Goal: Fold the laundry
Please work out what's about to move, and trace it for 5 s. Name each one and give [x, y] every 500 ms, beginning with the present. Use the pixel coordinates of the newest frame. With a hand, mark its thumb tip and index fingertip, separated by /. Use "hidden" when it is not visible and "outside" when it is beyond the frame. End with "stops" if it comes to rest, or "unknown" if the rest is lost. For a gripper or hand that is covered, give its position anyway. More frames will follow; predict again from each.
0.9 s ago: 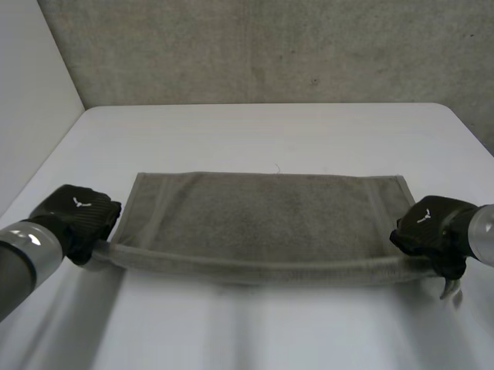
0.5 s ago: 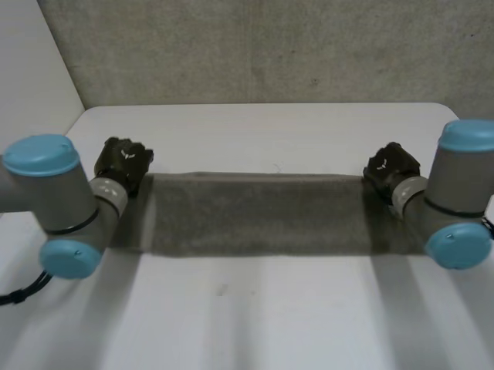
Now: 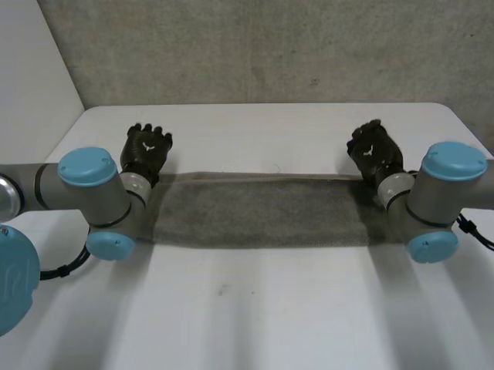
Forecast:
gray towel: [272, 211] [275, 211] [275, 211] [274, 211] [272, 212] [322, 219] [283, 220] [263, 220] [266, 220] [225, 227] [225, 228]
left black robot hand: [154, 180]/[169, 138] [139, 163]/[155, 106] [133, 174]/[144, 111] [129, 194]/[133, 129] [126, 214]/[123, 146] [126, 214]/[123, 146] [129, 217]/[126, 148] [146, 226]/[148, 155] [157, 233]/[161, 160] [151, 217]/[152, 141] [204, 239]/[207, 169]
right black robot hand: [367, 180]/[350, 148] [390, 168]/[375, 121] [406, 188]/[392, 144] [419, 216]/[408, 183] [431, 245]/[423, 223] outside [190, 254]/[166, 234] [277, 252]/[253, 208] [346, 246]/[336, 223] [192, 257]/[166, 229] [257, 228]/[242, 163]

